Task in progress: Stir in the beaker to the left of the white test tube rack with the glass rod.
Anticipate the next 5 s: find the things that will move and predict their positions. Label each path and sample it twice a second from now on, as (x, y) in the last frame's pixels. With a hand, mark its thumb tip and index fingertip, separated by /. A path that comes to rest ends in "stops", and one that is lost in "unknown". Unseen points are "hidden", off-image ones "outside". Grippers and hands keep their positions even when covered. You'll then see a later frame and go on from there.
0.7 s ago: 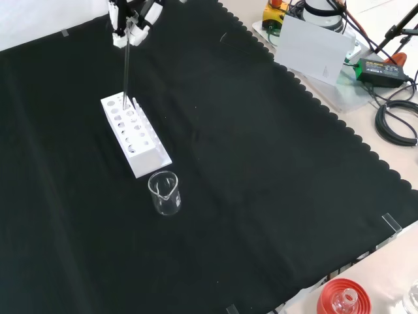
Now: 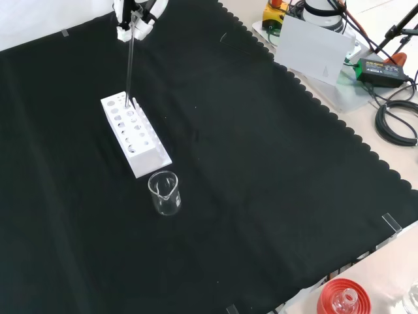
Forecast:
glass rod: (130, 61) (140, 73) (149, 85) (157, 97) (158, 111) (160, 125) (157, 135) (157, 145) (162, 154) (174, 164) (165, 166)
white five-fingered robot hand: (138, 35)/(125, 37) (148, 47)/(135, 49) (158, 58)/(145, 61) (166, 70)/(154, 74) (167, 85)/(154, 90) (168, 100)/(155, 106) (165, 111)/(152, 117) (163, 121)/(152, 127) (168, 132)/(156, 138) (178, 143)/(167, 150) (170, 148)/(159, 154)

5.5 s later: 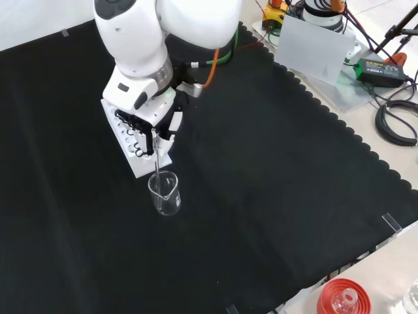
glass rod: (157, 169) (157, 162) (165, 159) (174, 164) (173, 168) (167, 166) (162, 165) (164, 167) (171, 171) (176, 173) (169, 171)
white five-fingered robot hand: (162, 152)/(150, 158) (161, 142)/(149, 148) (169, 138)/(158, 144) (179, 144)/(168, 150) (178, 148)/(167, 154) (172, 146)/(161, 151) (166, 144)/(155, 149) (169, 145)/(158, 151) (180, 150)/(169, 156) (187, 153)/(175, 160) (179, 150)/(167, 156)

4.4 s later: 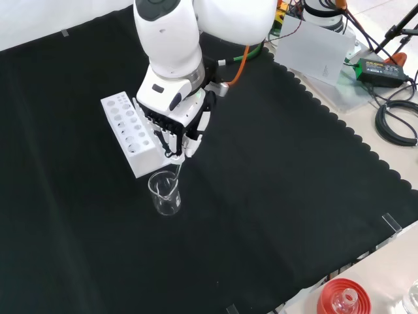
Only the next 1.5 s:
glass rod: (177, 173) (171, 171) (164, 169) (159, 167)
white five-fingered robot hand: (188, 153)/(177, 160) (180, 151)/(169, 157) (172, 148)/(161, 154) (166, 146)/(155, 151)

